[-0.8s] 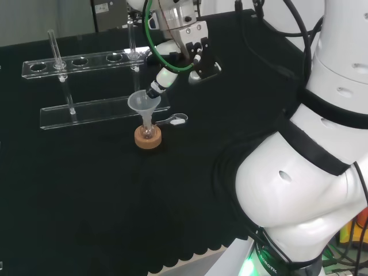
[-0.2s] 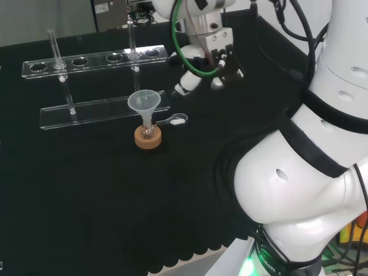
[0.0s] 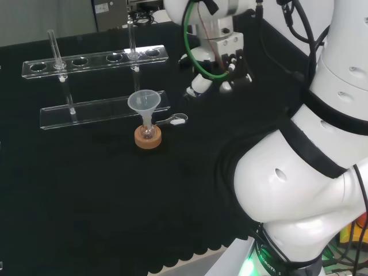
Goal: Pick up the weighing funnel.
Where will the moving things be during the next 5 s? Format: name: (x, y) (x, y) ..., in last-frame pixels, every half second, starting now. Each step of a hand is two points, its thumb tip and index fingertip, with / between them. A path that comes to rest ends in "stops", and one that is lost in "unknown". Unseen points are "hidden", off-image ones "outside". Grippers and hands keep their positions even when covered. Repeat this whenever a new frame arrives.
white and black robot hand: (180, 65)/(186, 97) (191, 75)/(195, 102) (189, 87)/(193, 112) (183, 92)/(186, 115) (180, 95)/(182, 118) (177, 99)/(179, 121) (175, 103)/(176, 124) (174, 105)/(175, 126) (173, 106)/(174, 127) stops

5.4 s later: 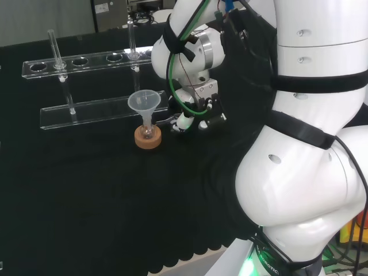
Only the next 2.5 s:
white and black robot hand: (171, 110)/(173, 131) (174, 109)/(175, 130) (181, 109)/(180, 129) (175, 111)/(175, 130) (175, 109)/(175, 126) (175, 108)/(175, 123)

